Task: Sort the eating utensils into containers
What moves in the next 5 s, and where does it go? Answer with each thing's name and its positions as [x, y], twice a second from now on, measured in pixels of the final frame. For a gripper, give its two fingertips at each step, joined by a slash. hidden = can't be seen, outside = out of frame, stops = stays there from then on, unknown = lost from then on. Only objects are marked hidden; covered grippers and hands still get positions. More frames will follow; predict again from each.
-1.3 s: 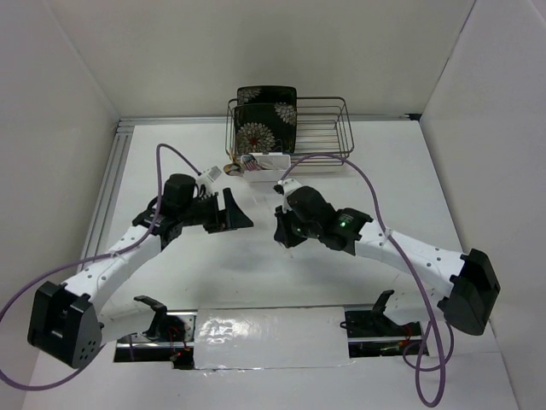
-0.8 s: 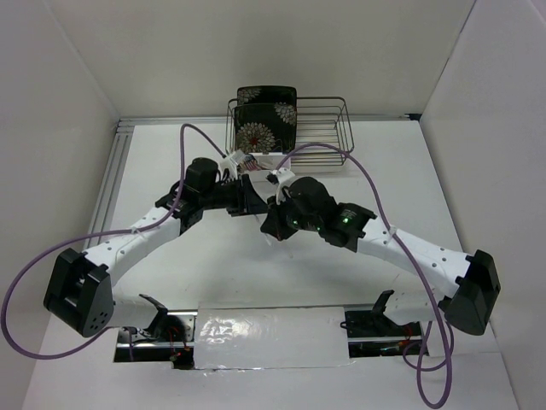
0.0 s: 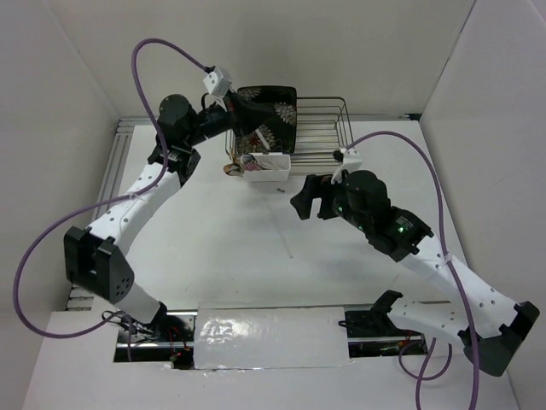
white chopstick: [251, 122] [263, 133] [269, 149] [268, 160] [268, 162] [268, 162] [268, 162] [268, 162] [268, 162] [268, 162] hidden
white chopstick: [280, 230] [280, 230] [280, 230] [280, 230] [280, 230] [280, 230] [280, 230] [278, 231] [274, 231] [268, 225] [268, 189]
robot's left gripper: [273, 111]/[274, 112] [288, 125]/[288, 126] [290, 137]/[290, 138] [288, 135]/[290, 145] [275, 108]/[287, 129] [198, 46]/[227, 61] [177, 105]/[206, 115] [193, 188]/[214, 179] [231, 232]/[250, 219] [262, 216]/[274, 209] [279, 194]/[280, 194]
robot's right gripper: [292, 199]/[320, 194] [294, 212]/[322, 208] [288, 216]/[316, 210] [285, 221]/[311, 214] [284, 230]/[306, 224] [280, 238]/[298, 232] [284, 244]/[292, 241] [285, 248]/[285, 248] [279, 244]/[279, 244] [274, 236]/[274, 236] [265, 213]/[288, 206]

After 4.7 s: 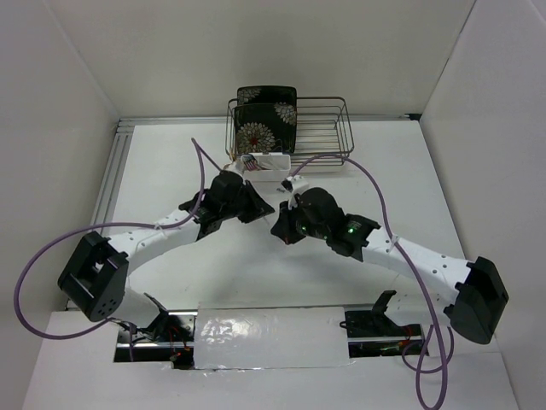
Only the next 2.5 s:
white chopstick: [266, 221] [270, 169] [269, 122] [264, 138] [267, 158] [270, 162]
robot's left gripper: [272, 210]/[273, 209] [284, 153]/[285, 153] [292, 114]/[292, 115] [282, 132]/[282, 133] [283, 139]/[285, 144] [259, 97]/[270, 120]
robot's right gripper: [272, 230]/[272, 230] [282, 187]/[311, 183] [303, 196]/[332, 195] [308, 188]/[338, 188] stops

